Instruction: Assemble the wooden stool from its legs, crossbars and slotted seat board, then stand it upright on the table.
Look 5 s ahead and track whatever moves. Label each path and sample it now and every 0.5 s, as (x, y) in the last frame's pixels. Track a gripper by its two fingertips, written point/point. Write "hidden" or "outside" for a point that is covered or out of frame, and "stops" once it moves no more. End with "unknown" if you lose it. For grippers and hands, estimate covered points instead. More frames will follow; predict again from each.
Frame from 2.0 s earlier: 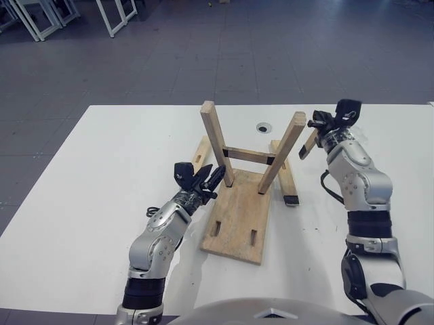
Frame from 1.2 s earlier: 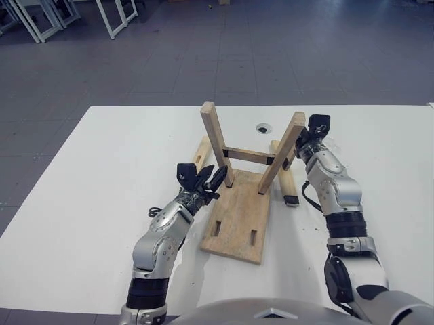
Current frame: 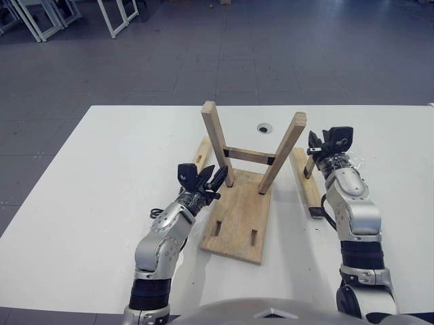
slotted wooden seat board: (238, 215) (238, 215) (238, 215) (238, 215) (238, 215) (243, 216) (247, 216) stops
wooden leg: (218, 144) (218, 144) (218, 144) (218, 144) (218, 144) (215, 148) (211, 151) (203, 156) stops
wooden leg: (282, 152) (282, 152) (282, 152) (282, 152) (281, 154) (278, 151) (275, 148) (268, 143) stops
wooden crossbar with black ends: (249, 156) (249, 156) (249, 156) (249, 156) (249, 156) (246, 156) (243, 157) (237, 157) stops
wooden crossbar with black ends: (311, 162) (312, 158) (312, 158) (312, 158) (300, 162) (313, 148) (328, 114) (347, 0) (268, 48) (286, 72) (282, 80)
wooden leg: (307, 182) (308, 183) (308, 183) (308, 183) (305, 183) (312, 171) (316, 142) (307, 47) (194, 80) (214, 90) (214, 94)
left gripper: (214, 165)/(227, 165) (216, 166)/(228, 167) (216, 166)/(228, 167) (201, 175)/(214, 175) (174, 204)/(188, 203) (191, 225)/(203, 233) (205, 227)/(215, 240) (207, 153)/(213, 156) (211, 116)/(218, 121) (219, 124)/(225, 128) (225, 140)/(234, 147)
right gripper: (311, 131)/(324, 131) (315, 85)/(328, 83) (311, 113)/(320, 112) (330, 131)/(351, 128) (309, 209)/(324, 206) (313, 195)/(329, 192) (318, 171)/(334, 168) (323, 106)/(340, 104) (262, 172)/(272, 155) (248, 182)/(259, 165) (244, 183)/(255, 167)

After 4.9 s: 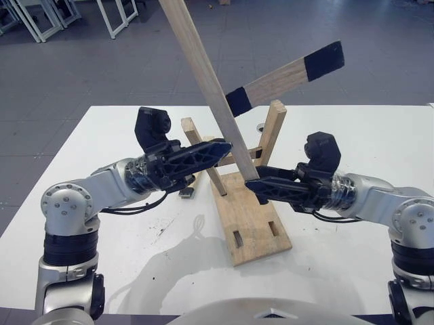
slotted wooden seat board: (250, 216) (250, 216) (250, 216) (250, 216) (250, 216) (248, 206) (246, 196) (245, 190) stops
wooden leg: (203, 156) (203, 156) (203, 156) (203, 156) (203, 156) (205, 146) (207, 135) (207, 129) stops
wooden leg: (268, 143) (268, 143) (268, 143) (268, 143) (268, 143) (267, 136) (267, 128) (266, 125) stops
wooden crossbar with black ends: (237, 157) (237, 157) (237, 157) (237, 157) (237, 157) (237, 148) (237, 139) (237, 133) stops
wooden crossbar with black ends: (283, 80) (278, 90) (265, 127) (262, 162) (254, 194) (254, 192) (254, 191) (252, 185) stops
wooden leg: (214, 94) (210, 104) (203, 150) (208, 176) (211, 204) (212, 198) (213, 191) (212, 181) stops
left gripper: (224, 139)/(232, 146) (226, 141)/(239, 148) (219, 142)/(230, 147) (231, 169)/(238, 184) (233, 196)/(239, 217) (226, 193)/(232, 216) (219, 190)/(225, 215) (205, 169)/(210, 200) (196, 179)/(207, 192) (191, 185)/(205, 186) (192, 182)/(203, 183)
right gripper: (245, 183)/(256, 167) (244, 189)/(255, 173) (251, 217)/(257, 197) (272, 218)/(279, 203) (285, 221)/(292, 207) (282, 221)/(289, 207) (278, 221)/(287, 207) (275, 224)/(284, 210) (274, 219)/(284, 207) (272, 215)/(284, 203) (285, 192)/(301, 186)

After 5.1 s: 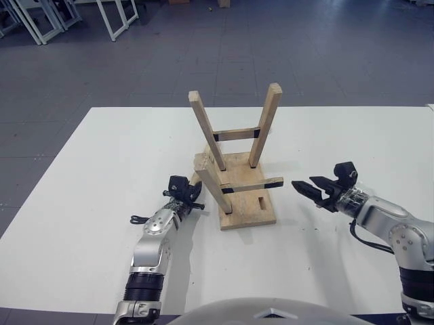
slotted wooden seat board: (245, 190) (245, 190) (245, 190) (245, 190) (245, 190) (245, 190) (245, 190) (245, 190) (244, 189) (241, 184) (236, 176)
wooden leg: (207, 129) (207, 129) (207, 129) (207, 129) (207, 129) (207, 129) (207, 129) (207, 129) (208, 129) (209, 123) (210, 115)
wooden leg: (266, 125) (266, 125) (266, 125) (266, 125) (266, 125) (266, 125) (266, 125) (266, 125) (265, 124) (265, 121) (265, 115)
wooden crossbar with black ends: (237, 133) (237, 133) (237, 133) (237, 133) (237, 133) (237, 133) (237, 133) (237, 133) (237, 133) (237, 129) (237, 122)
wooden crossbar with black ends: (252, 185) (252, 185) (252, 185) (252, 185) (252, 185) (253, 186) (253, 189) (253, 189) (253, 187) (248, 180) (239, 171)
wooden leg: (212, 181) (212, 181) (212, 181) (212, 181) (212, 181) (213, 183) (213, 186) (213, 186) (213, 185) (209, 176) (201, 163)
wooden leg: (201, 167) (186, 119) (200, 83) (211, 62) (256, 41) (322, 65) (325, 158) (317, 171) (307, 179) (295, 175) (281, 165)
left gripper: (192, 181)/(201, 181) (166, 153)/(181, 155) (166, 133)/(184, 145) (168, 122)/(188, 140) (172, 113)/(190, 127) (181, 113)/(193, 117) (193, 139)/(198, 139) (194, 147)/(198, 147) (195, 150)/(199, 150) (183, 143)/(187, 142) (161, 131)/(166, 130)
right gripper: (292, 182)/(309, 177) (262, 140)/(275, 129) (216, 94)/(216, 74) (187, 60)/(181, 41) (236, 31)/(236, 24) (306, 65)/(313, 61) (294, 169)/(297, 157) (286, 184)/(288, 166) (277, 193)/(279, 174) (266, 189)/(270, 171) (255, 178)/(260, 162)

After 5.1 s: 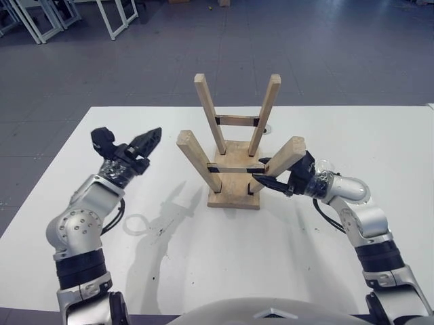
slotted wooden seat board: (235, 174) (237, 168) (237, 167) (241, 166) (243, 160) (244, 160) (243, 164) (242, 171) (241, 170) (240, 168) (238, 167)
wooden leg: (210, 113) (216, 107) (217, 106) (230, 104) (237, 98) (237, 99) (235, 100) (233, 106) (236, 105) (244, 105) (252, 104)
wooden leg: (265, 114) (269, 109) (269, 108) (279, 113) (283, 110) (284, 110) (285, 110) (284, 115) (284, 118) (283, 124) (283, 130)
wooden crossbar with black ends: (237, 121) (241, 114) (242, 113) (254, 114) (259, 109) (260, 110) (258, 111) (256, 117) (258, 118) (261, 120) (264, 123)
wooden crossbar with black ends: (237, 169) (240, 161) (239, 158) (236, 156) (238, 149) (239, 150) (237, 154) (233, 161) (228, 158) (216, 150) (204, 142)
wooden leg: (199, 160) (203, 151) (203, 149) (202, 141) (207, 132) (207, 134) (205, 138) (202, 146) (200, 142) (196, 132) (192, 122)
wooden leg: (279, 163) (278, 158) (275, 155) (265, 157) (265, 150) (266, 151) (267, 156) (267, 164) (257, 163) (235, 160) (212, 158)
left gripper: (157, 129)/(161, 128) (230, 104)/(239, 107) (240, 136)/(249, 139) (232, 128)/(242, 131) (216, 56)/(226, 59) (193, 48)/(203, 49) (124, 3)/(138, 4) (113, 69)/(122, 70) (152, 161)/(159, 160) (153, 165)/(160, 163) (154, 168)/(161, 167)
right gripper: (252, 176)/(258, 160) (252, 168)/(259, 153) (250, 166)/(258, 151) (246, 172)/(253, 157) (247, 166)/(255, 152) (248, 167)/(256, 153) (261, 178)/(269, 161) (280, 128)/(292, 114) (271, 52)/(290, 48) (247, 103)/(264, 94) (224, 154)/(237, 139)

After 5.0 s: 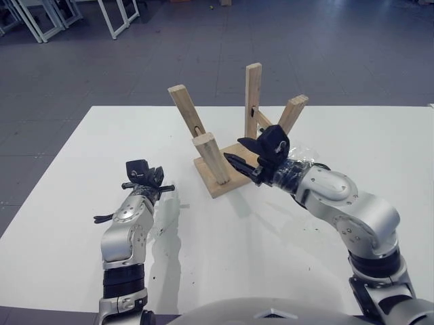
slotted wooden seat board: (238, 167) (238, 167) (238, 167) (240, 173) (243, 182) (249, 227) (250, 259) (252, 247) (252, 246) (250, 243) (250, 217)
wooden leg: (252, 104) (252, 104) (252, 104) (259, 111) (267, 120) (283, 162) (277, 206) (273, 207) (273, 207) (274, 205) hidden
wooden leg: (283, 130) (283, 130) (283, 130) (285, 140) (287, 153) (302, 187) (295, 194) (287, 181) (287, 181) (287, 179) (288, 159)
wooden crossbar with black ends: (264, 123) (264, 123) (264, 123) (268, 130) (273, 140) (287, 177) (280, 202) (275, 198) (275, 198) (275, 197) hidden
wooden crossbar with black ends: (204, 142) (204, 142) (204, 142) (205, 144) (205, 148) (206, 179) hidden hidden hidden hidden hidden
wooden leg: (192, 122) (192, 122) (192, 122) (196, 125) (200, 129) (209, 163) (209, 208) (212, 210) (212, 210) (212, 207) hidden
wooden leg: (212, 158) (212, 158) (212, 158) (208, 162) (203, 167) (194, 191) (192, 198) (200, 185) (200, 185) (201, 181) (199, 163)
left gripper: (154, 168)/(161, 167) (192, 155)/(201, 169) (205, 140)/(216, 159) (203, 140)/(214, 158) (198, 145)/(209, 162) (199, 162)/(197, 172) (186, 157)/(187, 159) (185, 180)/(188, 192) (182, 236)/(182, 273) (205, 228)/(208, 254) (198, 199)/(204, 213)
right gripper: (224, 154)/(237, 139) (285, 147)/(303, 130) (296, 150)/(314, 132) (291, 152)/(303, 135) (285, 155)/(290, 138) (292, 168)/(286, 161) (289, 157)/(287, 163) (296, 195)/(299, 186) (321, 276)/(321, 237) (290, 257)/(293, 228) (288, 215)/(296, 198)

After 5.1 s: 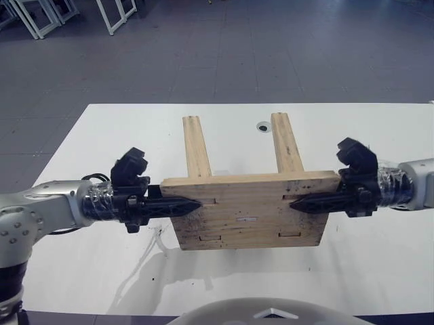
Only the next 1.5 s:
slotted wooden seat board: (250, 211) (250, 181) (250, 151) (250, 127)
wooden leg: (289, 154) (289, 164) (288, 173) (288, 181)
wooden leg: (198, 158) (201, 167) (204, 175) (207, 181)
left gripper: (195, 192)/(202, 204) (172, 169)/(187, 175) (150, 147)/(172, 147) (132, 129)/(159, 124)
right gripper: (290, 205)/(298, 191) (302, 189)/(309, 174) (315, 172)/(319, 157) (325, 159)/(328, 143)

